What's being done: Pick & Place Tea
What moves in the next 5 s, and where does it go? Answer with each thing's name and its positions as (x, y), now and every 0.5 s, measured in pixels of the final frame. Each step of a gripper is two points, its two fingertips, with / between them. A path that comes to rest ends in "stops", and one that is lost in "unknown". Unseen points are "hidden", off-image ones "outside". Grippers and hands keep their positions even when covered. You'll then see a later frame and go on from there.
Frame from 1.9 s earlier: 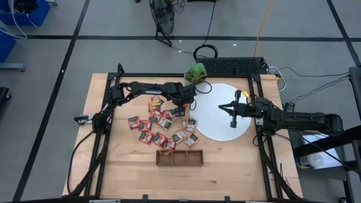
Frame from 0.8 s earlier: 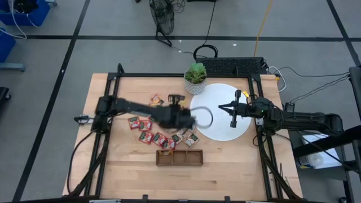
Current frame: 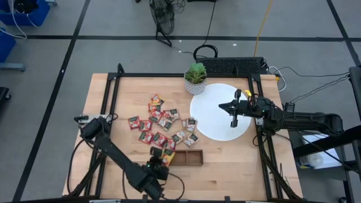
robot's left gripper: (162, 159)/(162, 159) (162, 158)/(162, 158) (159, 153)/(160, 156) (158, 150)/(158, 156) (163, 156)/(163, 156) (162, 159)/(162, 159) (162, 161)/(162, 161) (166, 156)/(166, 156) (169, 150)/(169, 150) (167, 155)/(167, 155) (171, 157)/(171, 158)

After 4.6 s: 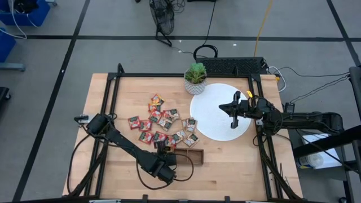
yellow tea packet: (154, 108) (154, 108) (154, 108) (154, 108) (154, 108) (154, 108) (154, 108) (154, 108) (154, 108) (153, 106) (154, 118)
robot's left gripper: (168, 157)/(168, 157) (172, 158)/(172, 158) (175, 159)/(175, 160) (174, 158)/(173, 160) (155, 121)/(156, 125) (146, 99)/(153, 106) (144, 102)/(151, 105) (148, 106)/(154, 109) (151, 107)/(154, 109) (153, 104)/(153, 105) (154, 100)/(154, 100)

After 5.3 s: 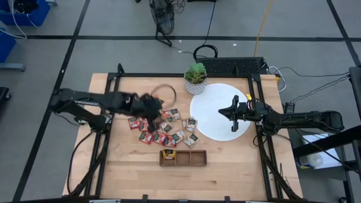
yellow tea packet: (155, 127) hidden hidden hidden hidden hidden (169, 158) stops
robot's left gripper: (162, 115)/(162, 115) (170, 154)/(170, 154) (172, 156)/(172, 156) (173, 153)/(173, 153) (173, 153)/(173, 153) (175, 148)/(174, 151) (169, 117)/(169, 122) (152, 89)/(156, 94) (149, 97)/(153, 100) (151, 100)/(156, 103) (151, 100)/(156, 103)

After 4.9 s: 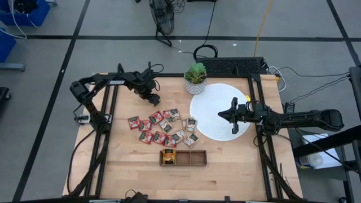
yellow tea packet: (155, 100) (156, 101) (156, 101) (156, 102) (156, 103) hidden (169, 155) stops
robot's left gripper: (151, 100)/(156, 103) (150, 95)/(155, 99) (152, 98)/(156, 103) (153, 103)/(153, 103) (155, 100)/(155, 100) (160, 123)/(160, 123) (161, 146)/(161, 146) (164, 150)/(164, 150) (164, 154)/(164, 155) stops

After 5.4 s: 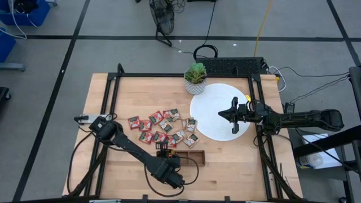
beige tea packet: (191, 125) (191, 125) (191, 125) (191, 125) (191, 125) (191, 125) (191, 125) (191, 125) (188, 131) (186, 136) (186, 137)
robot's left gripper: (163, 153)/(163, 157) (170, 151)/(170, 160) (167, 131)/(167, 142) (145, 105)/(146, 113) (141, 99)/(142, 104) (140, 95)/(142, 100) stops
robot's right gripper: (218, 114)/(218, 114) (218, 114)/(218, 114) (217, 116)/(217, 116) (217, 119)/(217, 119) (218, 114)/(218, 114) (203, 125)/(203, 125) (191, 124)/(192, 120) (193, 124)/(194, 120) (190, 132)/(191, 127) (188, 139)/(188, 135) (186, 125)/(187, 120)

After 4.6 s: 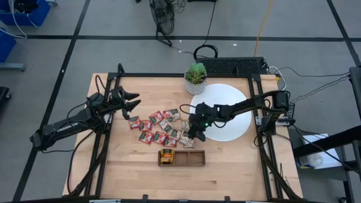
robot's right gripper: (187, 137)/(187, 134) (187, 124)/(188, 118) (188, 126)/(188, 121) (189, 123)/(189, 123) (185, 118)/(185, 118) (184, 125)/(185, 117) (187, 123)/(187, 118) (184, 122)/(184, 121) (183, 122)/(184, 114) (184, 123)/(184, 119) (183, 120)/(183, 120)

